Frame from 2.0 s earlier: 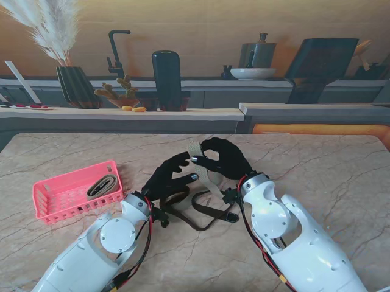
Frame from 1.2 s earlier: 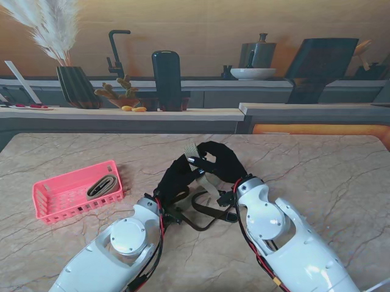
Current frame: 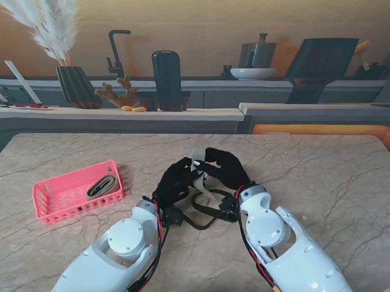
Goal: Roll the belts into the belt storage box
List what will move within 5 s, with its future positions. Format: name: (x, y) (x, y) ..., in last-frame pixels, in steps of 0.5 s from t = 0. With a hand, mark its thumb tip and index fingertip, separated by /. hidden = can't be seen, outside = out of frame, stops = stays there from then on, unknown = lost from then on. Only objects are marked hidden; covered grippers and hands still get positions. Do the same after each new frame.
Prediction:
beige woven belt: (202, 179) (202, 179) (202, 180) (203, 181) (205, 184) (207, 187) (207, 190) (206, 184) (204, 177) (202, 171) (201, 169)
left robot hand: (202, 172)/(193, 160) (200, 171)/(193, 159) (198, 170)/(192, 160) (196, 169)/(191, 160) (196, 171)/(193, 164) (199, 175)/(196, 170) (200, 176)/(197, 173) (194, 170)/(194, 162) (189, 163)/(190, 151) (189, 162)/(189, 145) (197, 168)/(191, 150)
right robot hand: (195, 163)/(203, 151) (198, 164)/(205, 151) (206, 167)/(206, 150) (214, 171)/(208, 149) (214, 171)/(204, 148) (209, 170)/(198, 150) (206, 171)/(195, 156) (204, 167)/(198, 154) (203, 163)/(201, 152) (203, 161)/(203, 151) (203, 166)/(202, 153)

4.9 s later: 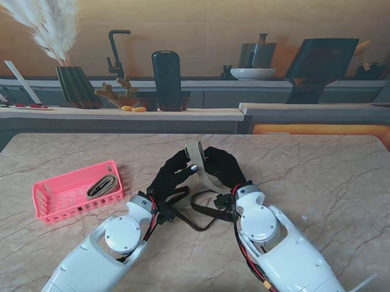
beige woven belt: (202, 168) (199, 170) (199, 173) (198, 176) (200, 181) (200, 186) (202, 191) (204, 194) stops
left robot hand: (196, 167)/(191, 149) (200, 170)/(192, 155) (202, 172)/(192, 158) (201, 169)/(194, 156) (200, 170)/(201, 162) (197, 172)/(202, 169) (199, 175)/(204, 174) (201, 177)/(206, 178) (203, 177)/(205, 180) (199, 173)/(203, 178) (189, 163)/(199, 172)
right robot hand: (204, 164)/(202, 152) (200, 170)/(200, 156) (200, 173)/(199, 161) (200, 175)/(199, 163) (208, 172)/(207, 157) (211, 173)/(200, 155) (207, 172)/(194, 155) (204, 171)/(189, 157) (202, 171)/(188, 165) (201, 171)/(190, 167) (203, 166)/(193, 163)

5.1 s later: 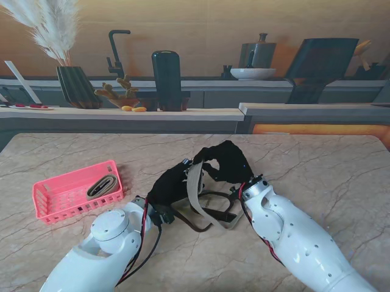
left robot hand: (187, 161)/(199, 170) (188, 165)/(196, 161) (188, 166)/(202, 178) (195, 175)/(209, 186) (199, 178)/(207, 186) (199, 177)/(203, 181) (199, 174)/(203, 179) (199, 173)/(203, 179) (198, 173)/(203, 180) (196, 173)/(202, 181) (193, 172)/(201, 183)
right robot hand: (203, 165)/(194, 162) (207, 162)/(197, 157) (207, 162)/(197, 158) (206, 162)/(197, 158) (206, 162)/(197, 158) (206, 167)/(194, 156) (206, 170)/(192, 157) (205, 169)/(192, 161) (203, 170)/(189, 163) (201, 171)/(188, 164) (198, 172)/(189, 166)

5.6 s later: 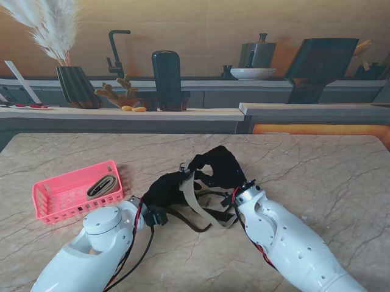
beige woven belt: (198, 197) (198, 194) (199, 193) (199, 192) (199, 191) (200, 188) (203, 178) (205, 168) (206, 164) (206, 163) (204, 168)
left robot hand: (189, 172)/(200, 186) (193, 180)/(197, 181) (197, 184)/(195, 177) (198, 185)/(195, 177) (199, 185)/(195, 177) (201, 183)/(197, 174) (204, 183)/(197, 167) (208, 188)/(208, 169) (212, 190)/(214, 174) (211, 189)/(207, 172) (199, 183)/(200, 164)
right robot hand: (194, 174)/(189, 168) (196, 175)/(189, 164) (196, 176)/(189, 161) (194, 175)/(192, 161) (191, 174)/(196, 160) (190, 168)/(199, 156) (195, 155)/(204, 145) (198, 145)/(207, 135) (199, 139)/(208, 130) (200, 137)/(209, 129) (201, 146)/(211, 142)

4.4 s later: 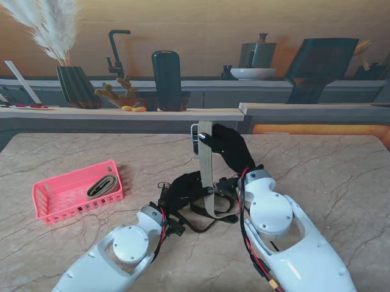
beige woven belt: (206, 162) (204, 168) (202, 172) (201, 176) (199, 180) (198, 182) (195, 181) (192, 180) (190, 181) (189, 181) (193, 186)
left robot hand: (213, 190)/(208, 173) (201, 184)/(201, 165) (193, 178)/(195, 158) (192, 181)/(195, 153) (191, 183)/(195, 149) (192, 182)/(194, 147) (194, 176)/(192, 151) (196, 169)/(191, 155) (196, 169)/(188, 155) (196, 170)/(185, 156) (197, 178)/(189, 157)
right robot hand: (199, 136)/(209, 127) (201, 145)/(211, 140) (203, 153)/(212, 153) (199, 158)/(206, 157) (195, 163)/(199, 161) (194, 165)/(196, 165) (197, 165)/(198, 171) (200, 165)/(200, 176) (200, 170)/(200, 165) (198, 173)/(200, 154) (188, 172)/(193, 150)

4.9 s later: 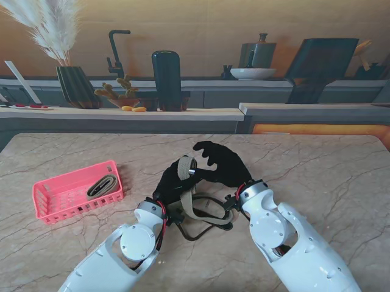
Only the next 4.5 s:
left robot hand: (197, 177)/(188, 157) (196, 182)/(192, 157) (197, 183)/(192, 159) (200, 180)/(193, 156) (205, 177)/(193, 155) (206, 181)/(195, 162) (206, 187)/(194, 164) stops
right robot hand: (190, 172)/(194, 148) (184, 175)/(190, 156) (184, 175)/(190, 158) (186, 172)/(191, 156) (197, 158)/(202, 147) (196, 160)/(200, 148) (195, 167)/(197, 154) (192, 177)/(195, 156) stops

